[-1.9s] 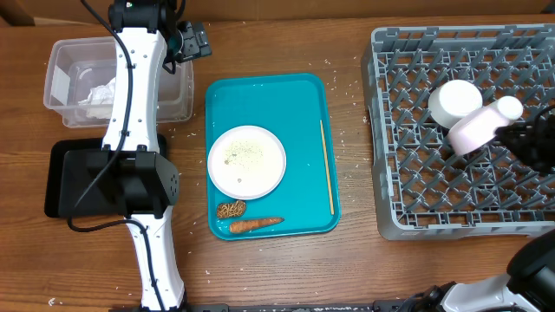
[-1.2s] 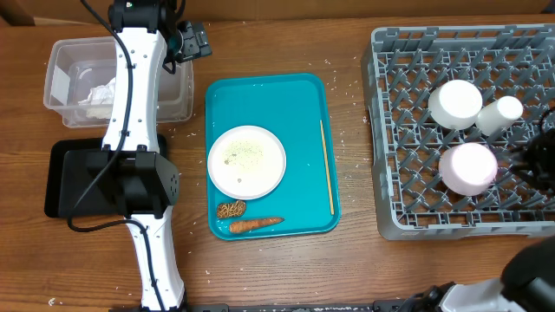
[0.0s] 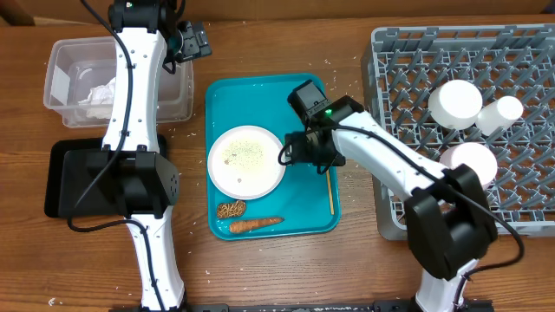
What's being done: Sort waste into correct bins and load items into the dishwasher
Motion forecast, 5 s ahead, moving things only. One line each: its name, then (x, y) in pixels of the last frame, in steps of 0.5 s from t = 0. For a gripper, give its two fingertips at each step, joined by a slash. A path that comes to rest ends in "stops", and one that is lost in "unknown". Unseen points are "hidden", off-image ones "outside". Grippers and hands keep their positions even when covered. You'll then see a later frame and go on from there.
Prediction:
wooden chopstick: (327, 167) (327, 167) (323, 168) (317, 172) (388, 88) (394, 94) stops
robot's right gripper: (292, 160)/(325, 160) (304, 164)/(329, 162) (308, 165)/(325, 164) (319, 168)/(319, 168) (383, 74)/(383, 74) (401, 78)/(407, 78) (378, 87)/(413, 90) (293, 103)/(331, 104) (280, 142)/(319, 147) (292, 145)/(335, 149) (465, 85)/(508, 119)

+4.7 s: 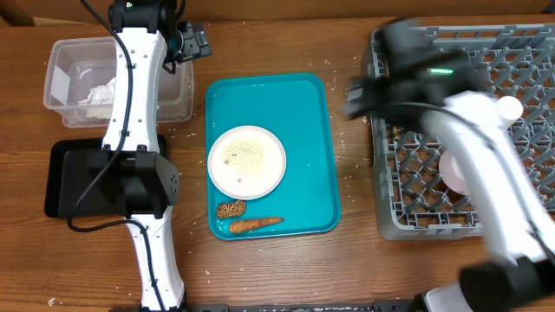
white plate: (246, 162) (246, 162) (246, 162) (246, 162) (246, 162) (246, 162) (246, 162) (246, 163) (240, 165) (211, 160) (182, 154)
robot's left gripper: (160, 63)/(201, 50) (169, 65)/(209, 50) (227, 106)/(267, 94) (255, 119)/(300, 117) (259, 145)/(304, 145) (267, 156)/(304, 157) (279, 160)/(306, 158) (279, 169)/(295, 167) (282, 167)/(282, 167) (271, 154)/(271, 154) (254, 140)/(254, 140)
robot's right gripper: (353, 106)/(399, 119) (486, 87)/(525, 124) stops

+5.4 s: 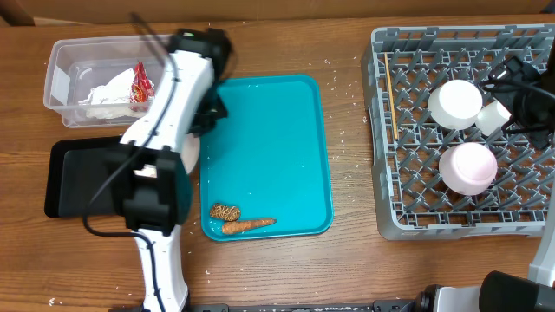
white plate: (159, 150) (140, 158) (139, 159) (136, 150) (131, 146) (133, 139) (134, 140) (166, 130) (238, 126) (244, 127) (249, 129)
white rice: hidden (140, 153) (135, 158) (127, 159) (122, 168) (126, 172) stops
robot's left gripper: (197, 136)/(197, 136) (169, 134)/(169, 134) (159, 126)/(159, 126) (143, 113)/(143, 113) (123, 109)/(123, 109) (120, 105)/(120, 104) (121, 105)/(121, 104) (163, 101)/(163, 101) (269, 109)/(269, 109) (296, 113)/(296, 113) (286, 120)/(290, 120)

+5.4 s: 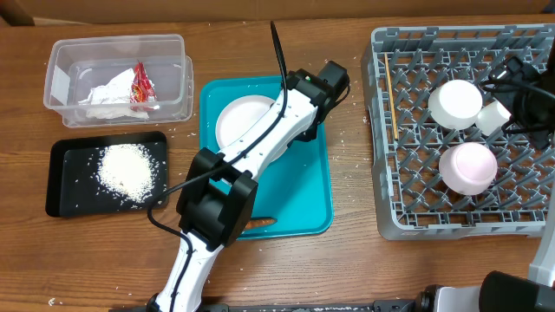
robot's left gripper: (272, 128)/(290, 130) (235, 92)/(275, 87) (98, 103)/(143, 74) (61, 116)/(102, 81) (54, 94)/(92, 57) (52, 105)/(89, 69) stops
robot's right gripper: (488, 87)/(527, 125) (488, 87)/(527, 125) (488, 87)/(527, 125) (488, 87)/(527, 125) (491, 69)/(528, 107) (361, 91)/(399, 100) (237, 177)/(270, 154) (218, 206)/(247, 178) (211, 215)/(240, 187) (223, 188)/(260, 166) (359, 78)/(405, 91)

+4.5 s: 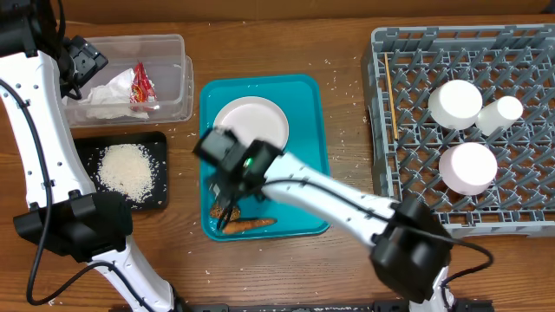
robot's left gripper: (56, 107)/(92, 71) (56, 107)/(92, 71) (67, 97)/(99, 61) (156, 101)/(192, 75) (174, 158)/(222, 146) (184, 215)/(224, 191) (206, 220)/(233, 191) (218, 224)/(241, 192) (218, 229)/(239, 198) (226, 221)/(241, 199) (218, 219)/(229, 203)
robot's right gripper: (223, 188)/(260, 166) (359, 78)/(405, 91) (467, 71)/(507, 101) (477, 72)/(516, 103) stops

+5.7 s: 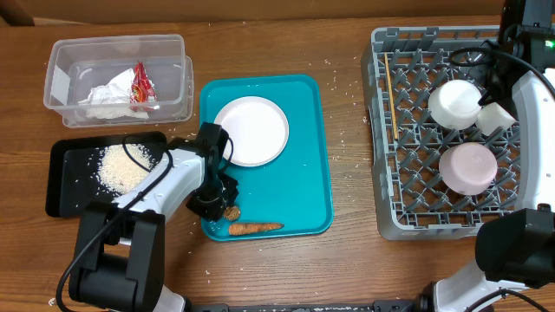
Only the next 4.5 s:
brown wrinkled food piece: (225, 211) (183, 188) (141, 165) (125, 158) (126, 165) (127, 172) stops
robot's left gripper: (219, 217)/(228, 206) (204, 182)/(212, 171) (130, 171)/(134, 157) (119, 170)/(122, 156) (123, 186)/(129, 164) (150, 175)/(165, 152) (235, 201)/(269, 193) (244, 226)/(265, 226) (242, 230)/(249, 231) (248, 233)/(248, 233)

